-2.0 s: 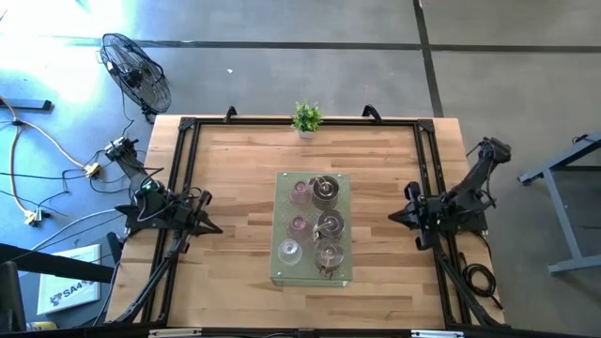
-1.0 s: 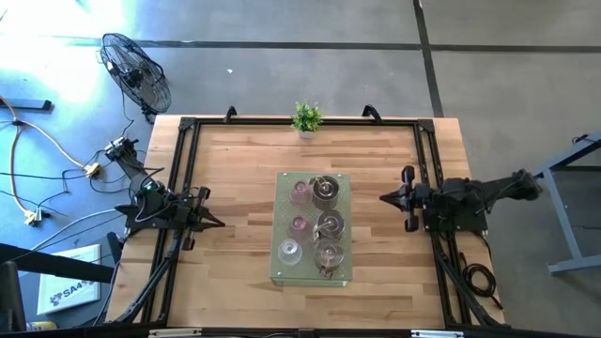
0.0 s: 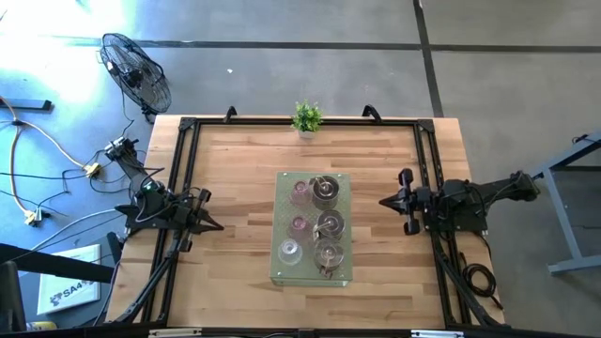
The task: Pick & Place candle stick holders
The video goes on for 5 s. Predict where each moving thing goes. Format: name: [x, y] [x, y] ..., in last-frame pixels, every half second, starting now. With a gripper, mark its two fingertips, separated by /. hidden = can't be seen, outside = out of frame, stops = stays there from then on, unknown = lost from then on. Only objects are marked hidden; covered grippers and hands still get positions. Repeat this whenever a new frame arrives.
robot's left gripper: [224, 229]/[224, 229] [225, 230]/[225, 230] [232, 220]/[232, 220] [237, 205]/[237, 205] stops

